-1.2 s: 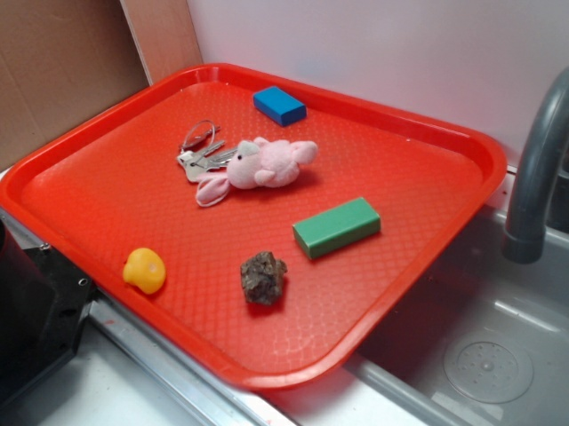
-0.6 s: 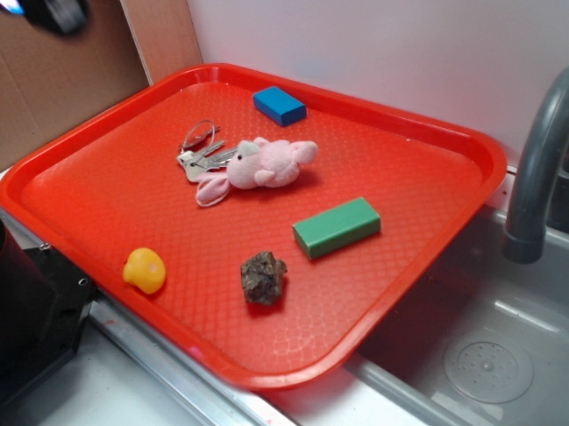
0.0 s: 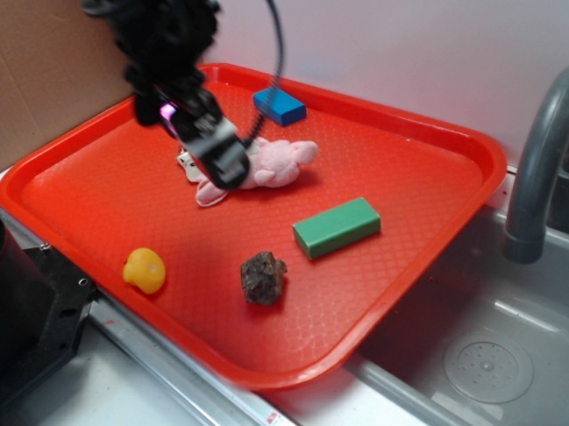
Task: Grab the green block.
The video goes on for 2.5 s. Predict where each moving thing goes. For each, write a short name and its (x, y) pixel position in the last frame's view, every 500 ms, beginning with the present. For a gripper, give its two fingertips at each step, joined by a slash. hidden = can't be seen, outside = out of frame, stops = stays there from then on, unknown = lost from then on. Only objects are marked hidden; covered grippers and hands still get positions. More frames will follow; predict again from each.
green block: (337, 228) (337, 228) (338, 227) (339, 226) (239, 151) (139, 76)
robot's right gripper: (194, 151)/(228, 192) (290, 215)/(327, 264) (315, 245)/(348, 297) (335, 246)/(358, 283) (264, 194)/(287, 232) (107, 71)/(148, 85)

